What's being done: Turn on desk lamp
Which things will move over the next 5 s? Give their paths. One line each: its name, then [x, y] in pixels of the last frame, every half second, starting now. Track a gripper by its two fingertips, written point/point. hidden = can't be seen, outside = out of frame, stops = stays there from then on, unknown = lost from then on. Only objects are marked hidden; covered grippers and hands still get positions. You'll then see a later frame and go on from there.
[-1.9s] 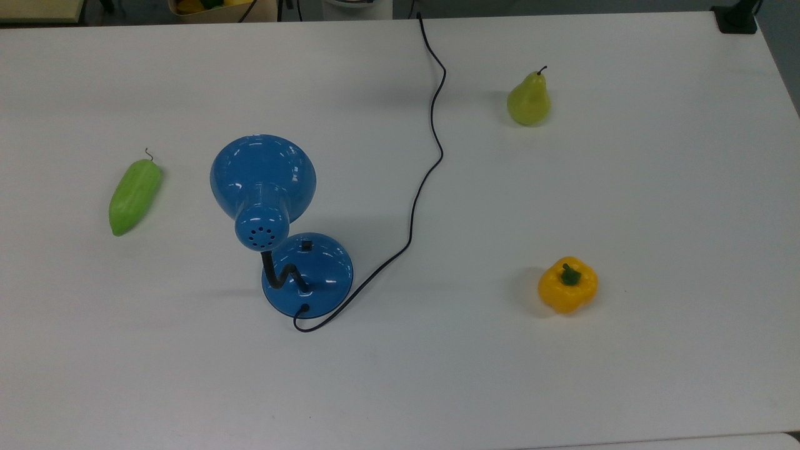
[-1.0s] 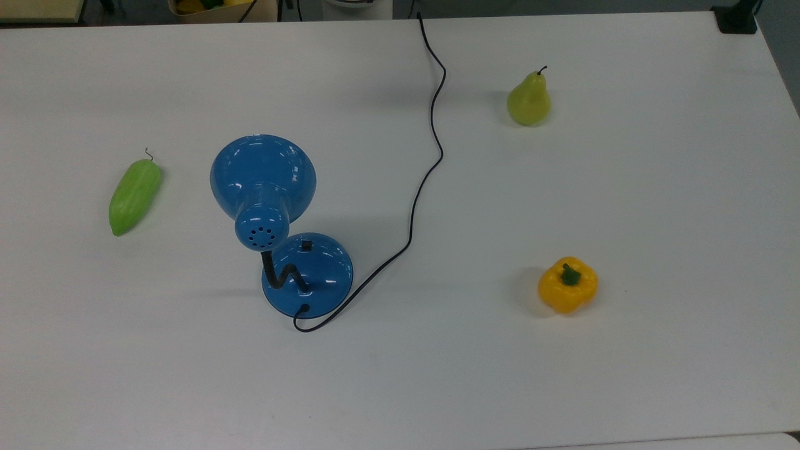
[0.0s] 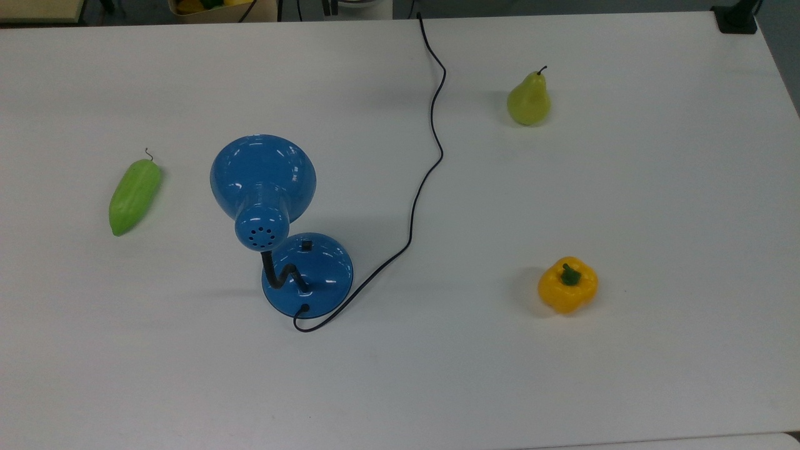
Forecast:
gripper: [324, 14]/[330, 13] [327, 14]/[327, 14] [332, 30]/[332, 30] [333, 94]/[333, 94] [327, 159]/[327, 159] [318, 203]/[318, 203] [315, 225]/[315, 225] [315, 240]/[316, 240] [303, 242]/[304, 242] [302, 246]/[303, 246] [304, 249]/[305, 249]

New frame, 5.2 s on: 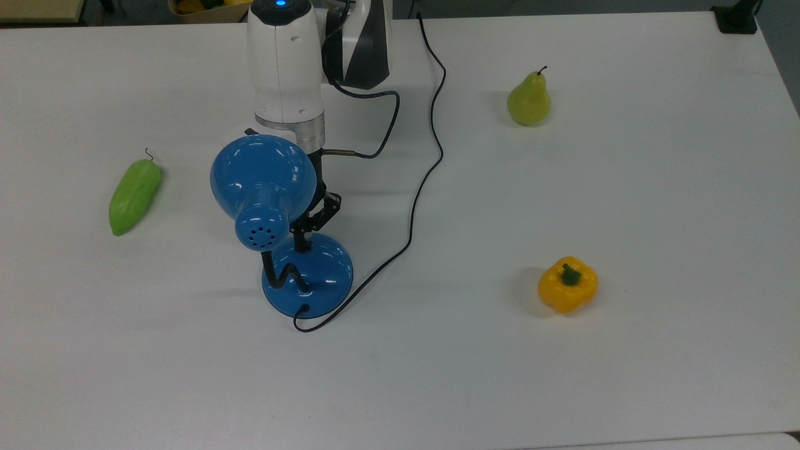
gripper: [304, 249]/[305, 249] [304, 249]/[305, 249] [304, 249]/[305, 249] [305, 250]/[305, 250] [305, 250]/[306, 250] [307, 238]/[308, 238] [317, 193]/[317, 193] [309, 120]/[338, 119] [295, 47]/[359, 44] [290, 11]/[359, 12] [294, 15]/[364, 15]

